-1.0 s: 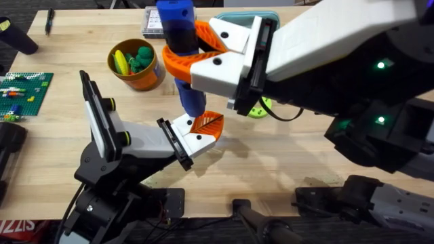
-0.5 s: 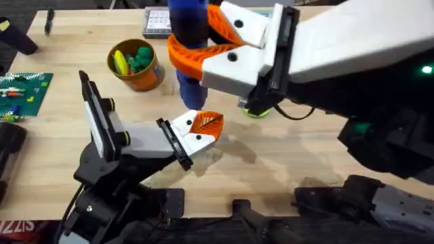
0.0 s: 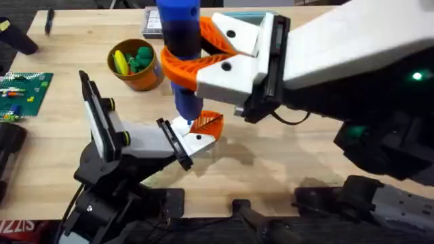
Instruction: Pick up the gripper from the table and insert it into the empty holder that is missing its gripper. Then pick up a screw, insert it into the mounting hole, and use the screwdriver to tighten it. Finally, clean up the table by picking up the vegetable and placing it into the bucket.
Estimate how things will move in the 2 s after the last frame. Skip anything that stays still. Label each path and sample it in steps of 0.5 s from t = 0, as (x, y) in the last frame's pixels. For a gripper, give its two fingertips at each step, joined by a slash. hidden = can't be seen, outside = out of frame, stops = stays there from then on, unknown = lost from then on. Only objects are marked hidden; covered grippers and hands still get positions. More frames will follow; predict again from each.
blue electric screwdriver: (184, 54) (181, 56) (180, 58) (178, 61) (177, 46)
right gripper: (163, 49)/(179, 22) (161, 49)/(176, 24) (159, 51)/(174, 26) (158, 53)/(173, 28) (156, 39)/(173, 11)

